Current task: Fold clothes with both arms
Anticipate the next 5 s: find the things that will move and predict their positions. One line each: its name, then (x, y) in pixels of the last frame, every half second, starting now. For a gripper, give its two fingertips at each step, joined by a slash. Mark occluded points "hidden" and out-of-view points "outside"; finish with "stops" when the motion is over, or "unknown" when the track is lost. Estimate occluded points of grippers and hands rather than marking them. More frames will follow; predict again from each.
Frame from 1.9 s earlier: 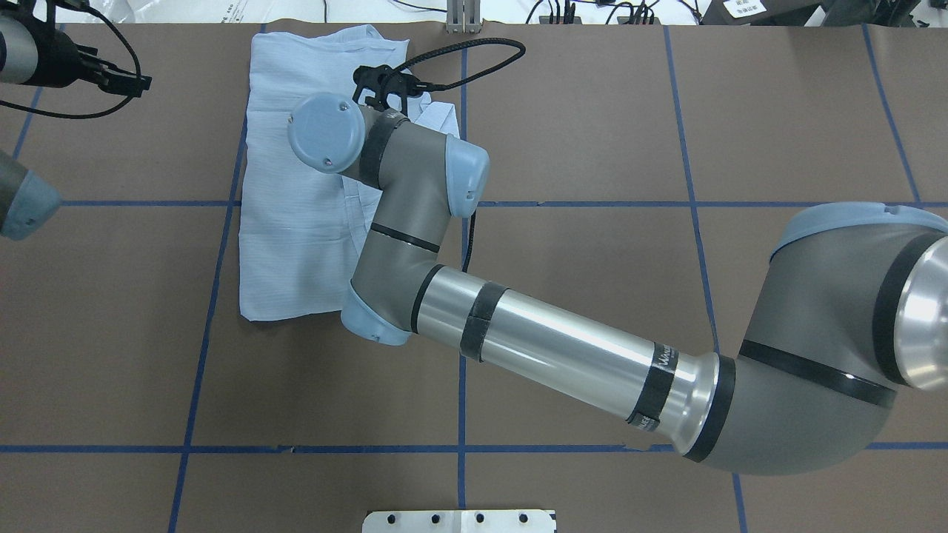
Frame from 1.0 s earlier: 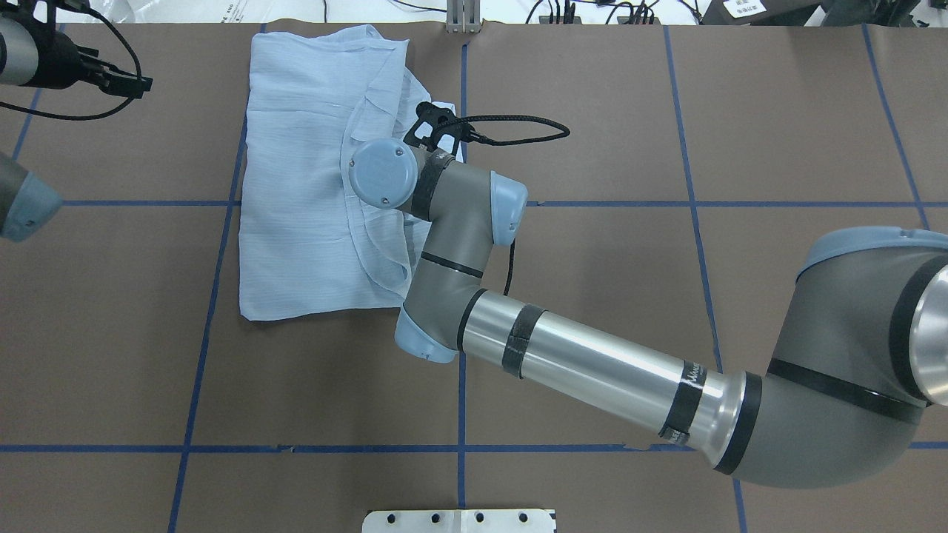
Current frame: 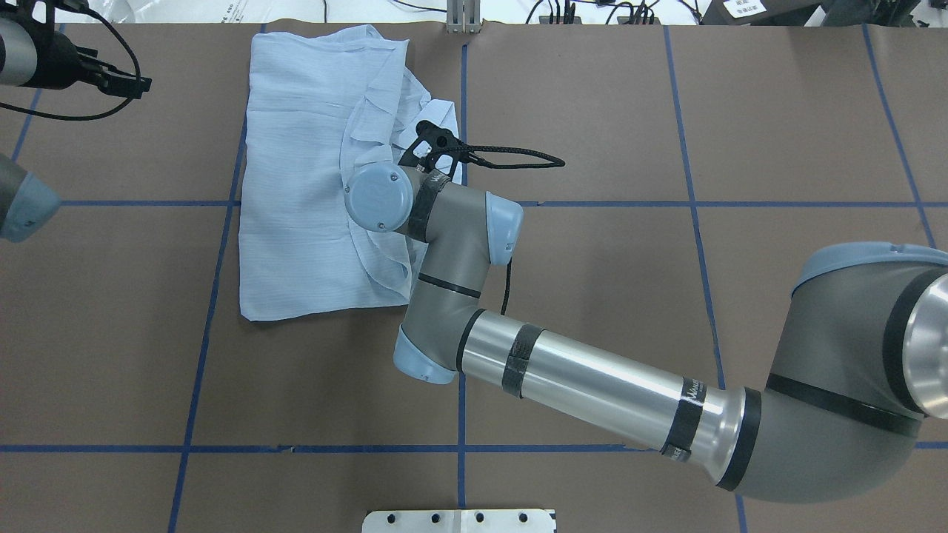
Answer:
light blue shirt: (336, 175) (377, 191) (419, 208) (452, 221) (459, 225) stops
robot's right gripper: (434, 190)/(448, 199) (456, 195)/(457, 196) (537, 223)/(537, 223) (579, 240)/(580, 240) (511, 213)/(547, 221) (452, 188)/(504, 192) (451, 195)/(499, 192) (462, 202)/(509, 196) (481, 207)/(526, 195) (532, 197)/(577, 177) (610, 191)/(660, 166)

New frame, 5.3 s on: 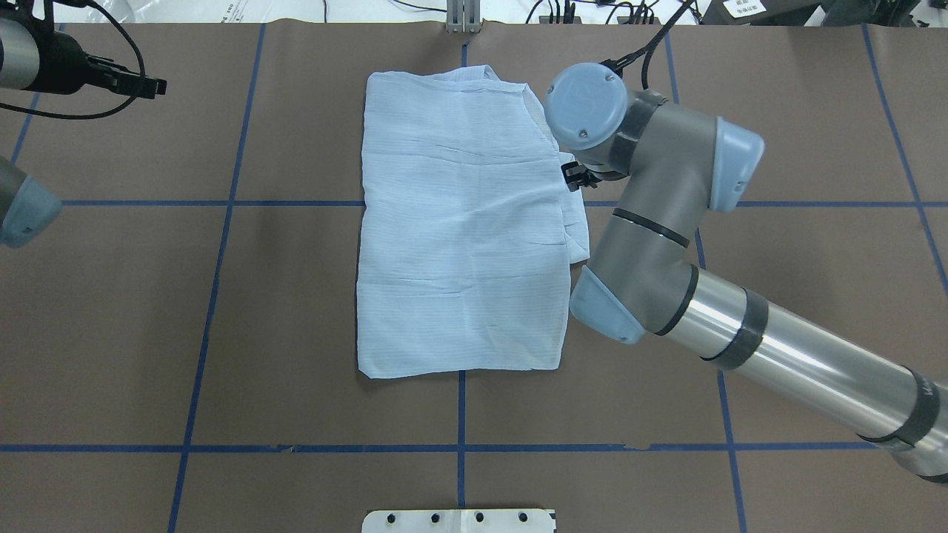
robot's left gripper: (121, 72)/(169, 92) (190, 155)/(235, 162) (268, 266)/(319, 263) (331, 341)/(380, 332) (345, 352)/(386, 345) (356, 361)/(393, 355) (362, 362)/(391, 357) (366, 361)/(390, 357) (381, 358)/(382, 358) stops
robot's right gripper: (596, 183)/(651, 161) (578, 195)/(639, 190) (585, 220)/(640, 227) (583, 225)/(637, 232) (581, 228)/(636, 235) (581, 228)/(636, 235) (582, 228)/(636, 235) (581, 229)/(636, 236) (559, 249)/(613, 265) (502, 311)/(543, 344) (491, 341)/(523, 375)

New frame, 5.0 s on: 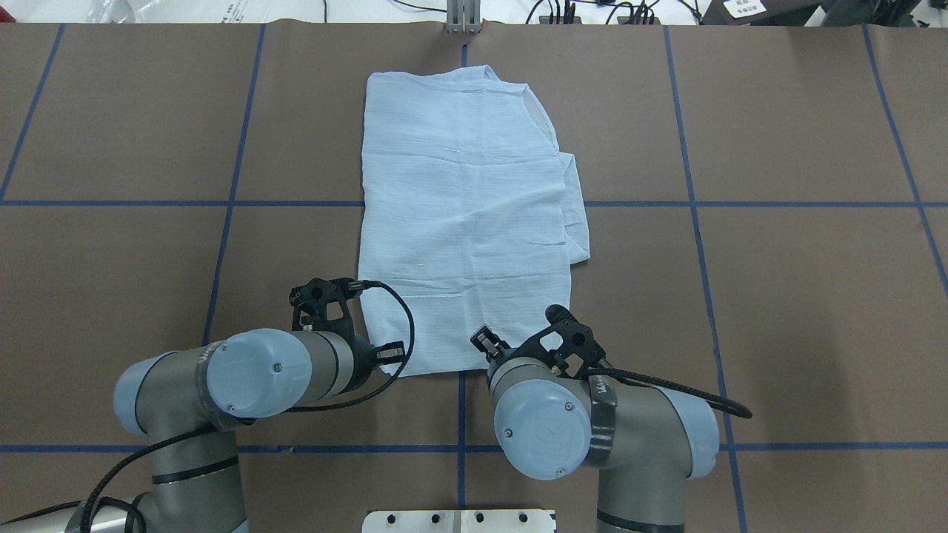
light blue shirt: (465, 225) (465, 225) (465, 225) (465, 225) (465, 225) (470, 250) (476, 279) (479, 292) (476, 275) (473, 258) (472, 249)
robot's left gripper: (385, 356)/(386, 356) (387, 354)/(387, 354) (387, 354)/(388, 354) (387, 354)/(387, 354) (387, 354)/(388, 354) (401, 352)/(401, 352) (405, 363)/(406, 363) (385, 377)/(385, 377) (369, 282)/(369, 282) (375, 190)/(375, 190) (386, 177)/(386, 177)
robot's right gripper: (492, 341)/(523, 375) (481, 342)/(511, 375) (484, 342)/(514, 375) (488, 341)/(515, 371) (501, 350)/(502, 351) (498, 343)/(499, 344) (517, 380)/(518, 381) (523, 387)/(524, 388) (499, 285)/(501, 286) (497, 213)/(498, 213) (490, 187)/(491, 188)

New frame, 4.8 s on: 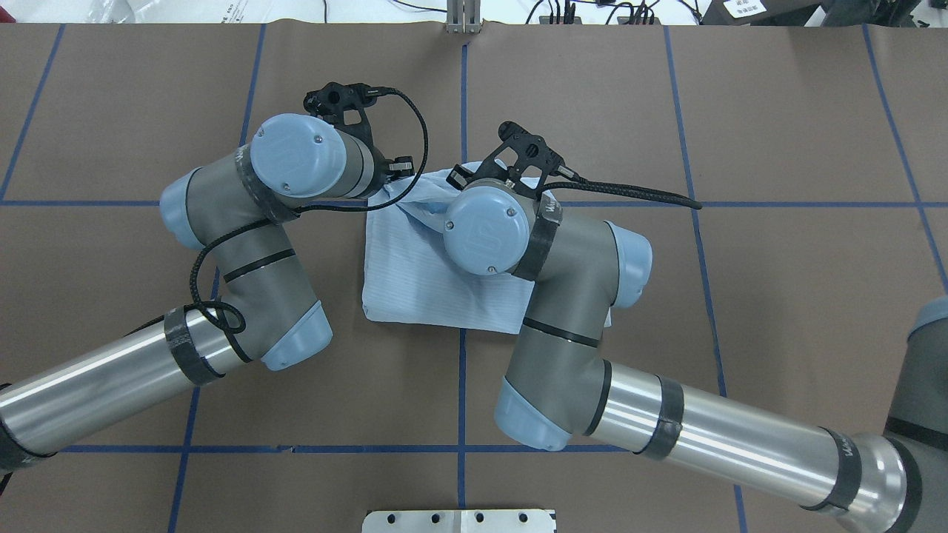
robot's left gripper: (388, 178)/(388, 178) (375, 173)/(388, 172) (326, 158)/(377, 163) (295, 152)/(346, 161) (291, 148)/(342, 158) (290, 145)/(342, 154) (291, 142)/(343, 152) (215, 165)/(276, 182) (68, 155)/(135, 188) outside outside
robot's right gripper: (491, 193)/(492, 193) (476, 169)/(496, 180) (460, 152)/(509, 174) (451, 204)/(501, 221) (464, 227)/(513, 236) (483, 182)/(531, 187) (489, 119)/(539, 125) (521, 112)/(577, 115) (685, 117)/(752, 107) (861, 149)/(931, 129) outside

